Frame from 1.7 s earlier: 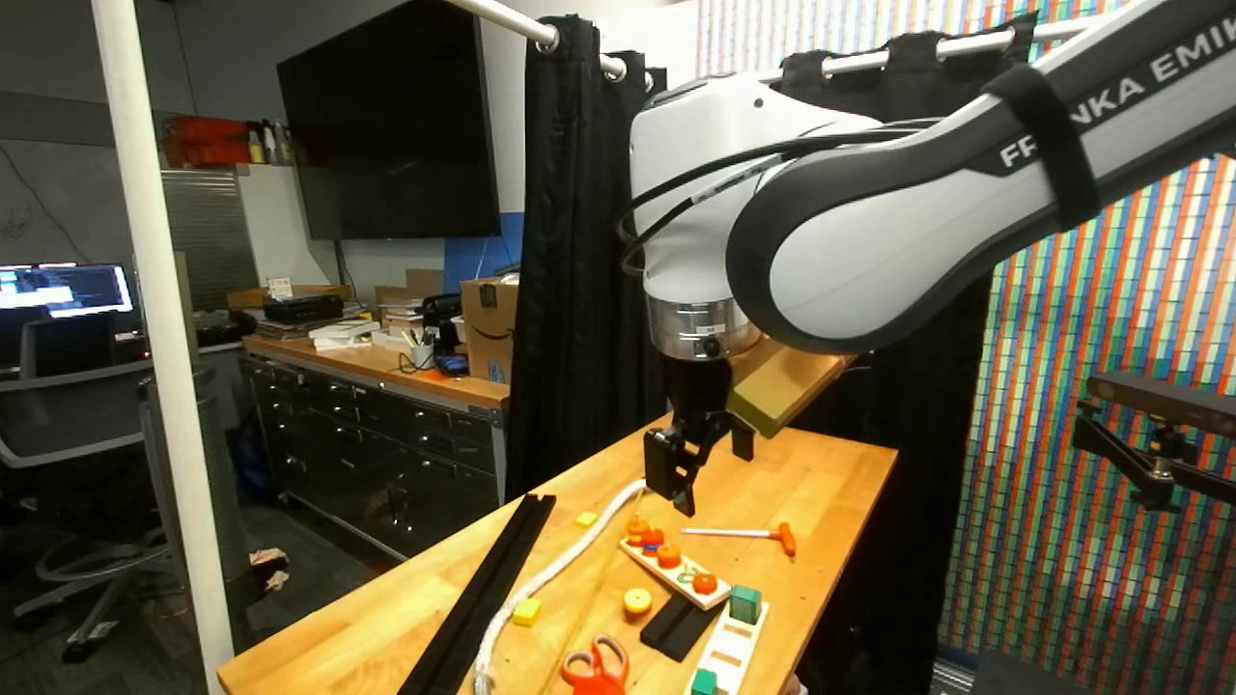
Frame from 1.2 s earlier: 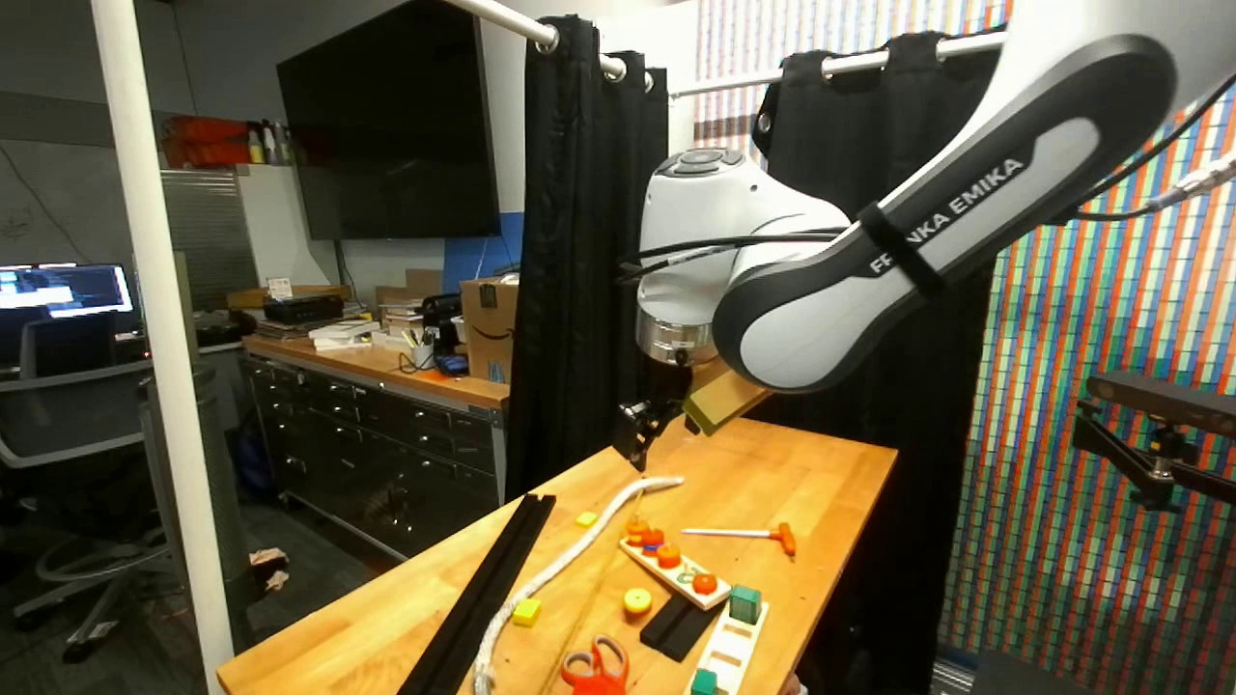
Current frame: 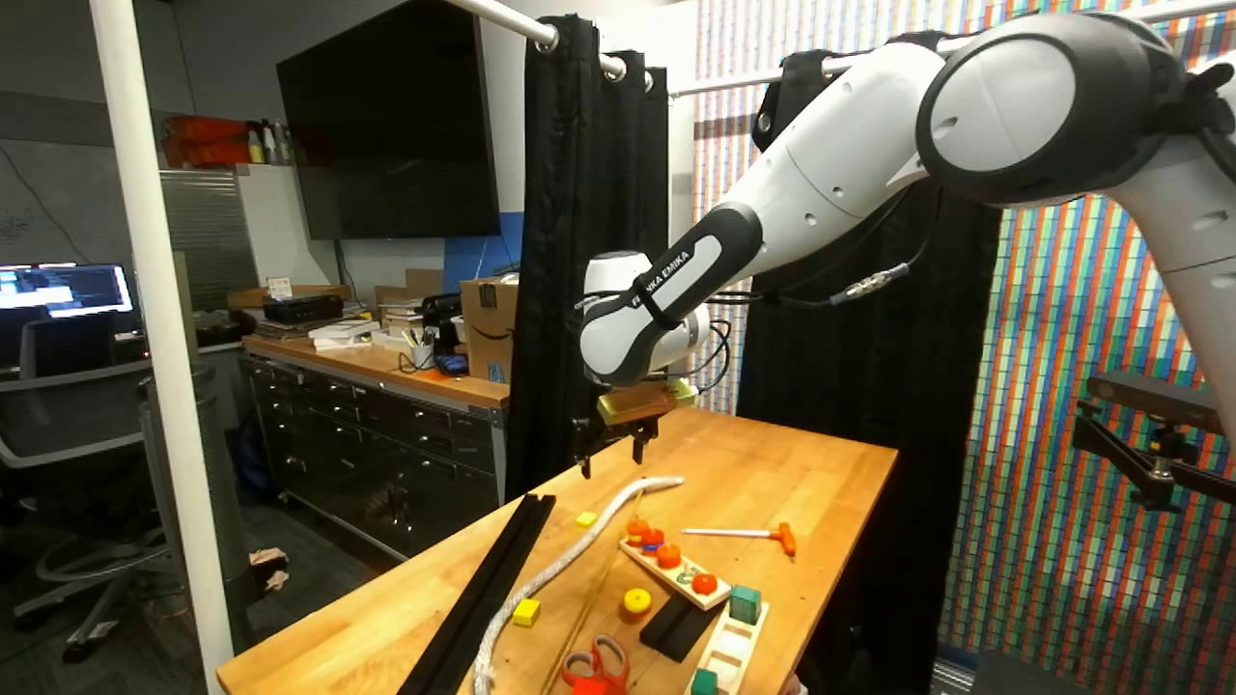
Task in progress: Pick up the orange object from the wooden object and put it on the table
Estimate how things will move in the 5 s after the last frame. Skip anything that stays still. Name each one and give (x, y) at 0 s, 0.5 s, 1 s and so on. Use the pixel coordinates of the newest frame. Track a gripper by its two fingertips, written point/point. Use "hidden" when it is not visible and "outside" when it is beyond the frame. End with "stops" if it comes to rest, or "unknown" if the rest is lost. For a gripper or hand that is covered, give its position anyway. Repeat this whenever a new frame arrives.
orange ring: (637, 527) (637, 527) (637, 527) (637, 527) (637, 527) (637, 527) (637, 527) (641, 527) (638, 519) (628, 501) (636, 539)
gripper: (635, 460)/(588, 475) (650, 470)/(604, 484) (652, 487)/(607, 500) (664, 506)/(620, 520) (664, 512)/(621, 526) (665, 514)/(622, 528) (663, 517)/(624, 529) (652, 524)/(633, 530) (649, 517)/(629, 523) (639, 499)/(619, 505) (645, 535)/(624, 543)

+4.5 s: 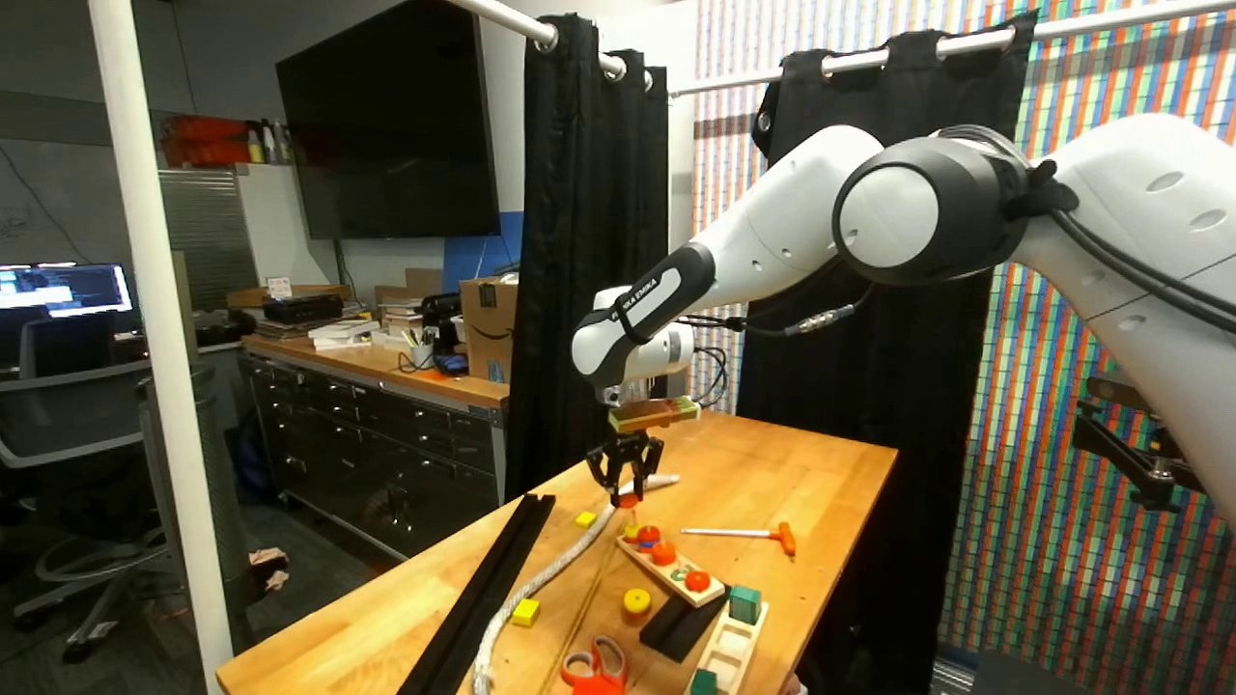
orange ring: (628, 500) (637, 542) (643, 569) (649, 593) (644, 594) stops
orange ring: (635, 610) (635, 610) (635, 611) (635, 613) (629, 620) (623, 628) stops
gripper: (639, 499)/(618, 505) (646, 539)/(625, 547) (657, 584)/(638, 594) (659, 592)/(640, 602) (654, 589)/(635, 600) (656, 582)/(626, 599) (659, 572)/(617, 594) (679, 512)/(631, 532) (735, 467)/(675, 481) (816, 476)/(746, 482) (864, 438)/(797, 455)

